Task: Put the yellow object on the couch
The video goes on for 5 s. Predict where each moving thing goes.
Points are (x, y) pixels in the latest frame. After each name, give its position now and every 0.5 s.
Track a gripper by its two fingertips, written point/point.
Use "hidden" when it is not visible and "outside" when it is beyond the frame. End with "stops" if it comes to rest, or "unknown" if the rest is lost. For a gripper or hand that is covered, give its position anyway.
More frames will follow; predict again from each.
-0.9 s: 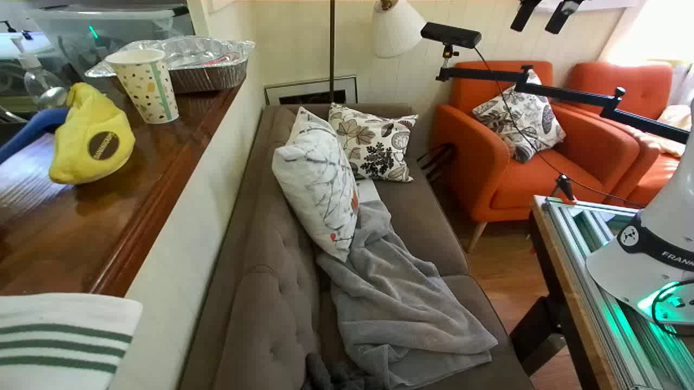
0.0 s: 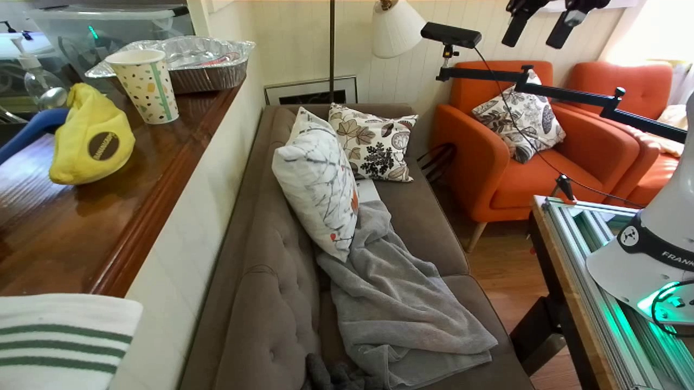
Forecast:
gripper: (508, 46)/(549, 48) (433, 87)/(460, 104) (336, 111)/(331, 132) (256, 94)/(219, 113) (223, 104)/(170, 121) (216, 113)/(164, 134) (147, 148)/(69, 178) (109, 139)/(22, 167) (126, 146)/(50, 172) (126, 153)/(49, 178) (121, 157)/(42, 182)

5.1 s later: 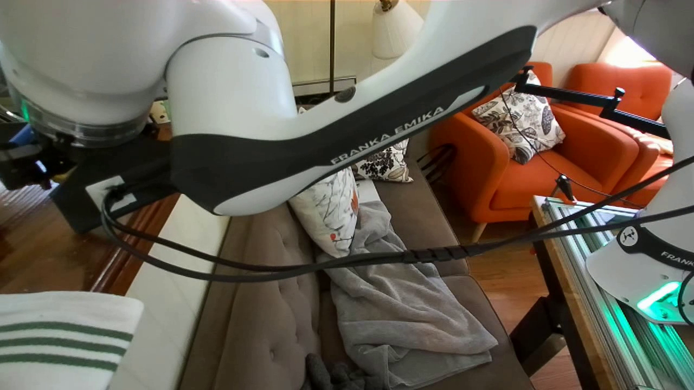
yellow banana-shaped pouch: (93, 136) hidden hidden (139, 138) (200, 134) (292, 128) (347, 130) (350, 159) (376, 210) (402, 245) (392, 262)
gripper: (120, 157)/(46, 180) (102, 155)/(69, 165) (78, 161)/(67, 165) (108, 124)/(98, 127) (242, 73)/(237, 75) (339, 74)/(337, 75) (362, 100)/(361, 103) (352, 109)/(350, 111) (387, 198)/(386, 202) (424, 225)/(424, 229) (396, 240)/(396, 243)

